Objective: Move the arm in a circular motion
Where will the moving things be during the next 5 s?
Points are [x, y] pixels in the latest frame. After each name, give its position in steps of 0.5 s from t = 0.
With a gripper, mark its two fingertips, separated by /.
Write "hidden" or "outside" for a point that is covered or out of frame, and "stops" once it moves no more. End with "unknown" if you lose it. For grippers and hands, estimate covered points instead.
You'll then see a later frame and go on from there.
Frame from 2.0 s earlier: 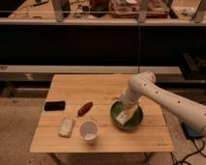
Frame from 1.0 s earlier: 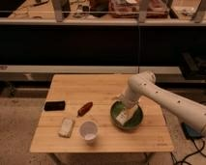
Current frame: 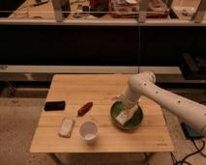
robot's right gripper: [127, 117]/[113, 100] [126, 110]/[110, 96] [119, 95]/[101, 85] [117, 93]/[99, 82] [101, 95]/[82, 85] [94, 107]/[72, 98] [110, 125]/[86, 114] [140, 131]/[120, 108] [160, 119]/[146, 95] [158, 97]/[146, 78] [130, 84]/[117, 70]

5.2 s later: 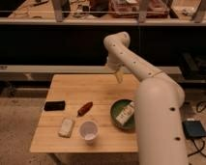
robot's right gripper: [119, 82]/[107, 70] [97, 81]/[81, 73] [87, 88]/[67, 82] [87, 109]/[65, 103] [111, 117]/[89, 105] [138, 128]/[119, 107] [168, 115]/[154, 92] [164, 94]/[154, 76] [137, 83]/[128, 68] [112, 78]/[101, 67] [93, 84]/[77, 77]

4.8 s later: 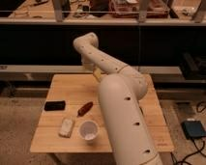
robot's right gripper: [99, 81]/[85, 72] [88, 89]/[69, 84] [96, 110]/[73, 100] [133, 118]/[111, 100] [165, 107]/[150, 87] [155, 89]/[145, 73] [130, 76]/[120, 62] [104, 77]/[91, 65] [91, 81]/[71, 72] [95, 107]/[70, 101] [120, 114]/[96, 100]

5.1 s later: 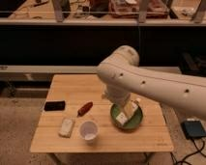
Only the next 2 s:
robot's right gripper: [128, 115]/[106, 98] [160, 111]/[142, 90] [157, 87]/[144, 70] [134, 76]/[122, 62] [112, 74]/[98, 62]

